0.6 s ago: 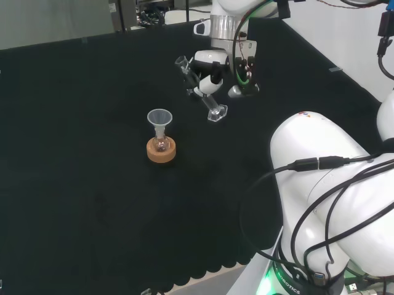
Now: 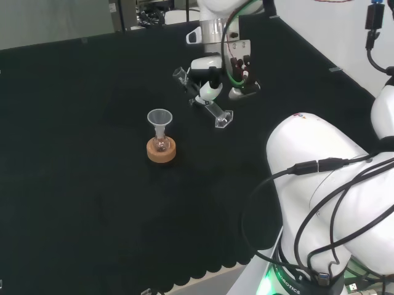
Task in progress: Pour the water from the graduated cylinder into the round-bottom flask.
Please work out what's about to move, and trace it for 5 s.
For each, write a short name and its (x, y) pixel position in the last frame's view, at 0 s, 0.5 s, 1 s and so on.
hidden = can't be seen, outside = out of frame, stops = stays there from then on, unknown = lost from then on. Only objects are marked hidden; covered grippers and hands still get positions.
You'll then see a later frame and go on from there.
clear glass graduated cylinder: (203, 98) (203, 103) (202, 109) (199, 114) (203, 114) (206, 114) (206, 115) (205, 115) (203, 114) stops
robot's hand: (194, 105) (193, 113) (196, 117) (192, 122) (197, 123) (204, 121) (201, 124) stops

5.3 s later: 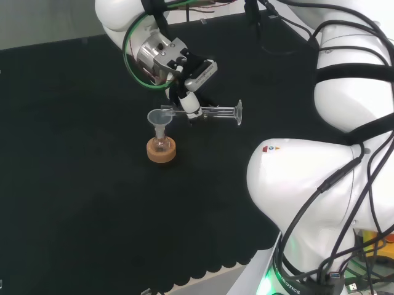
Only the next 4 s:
clear glass graduated cylinder: (203, 112) (201, 111) (201, 109) (203, 107) (205, 105) (205, 104) (204, 104) (201, 105) (198, 105)
robot's hand: (200, 121) (199, 120) (199, 118) (199, 117) (202, 115) (204, 114) (202, 114) (194, 116) (194, 114)

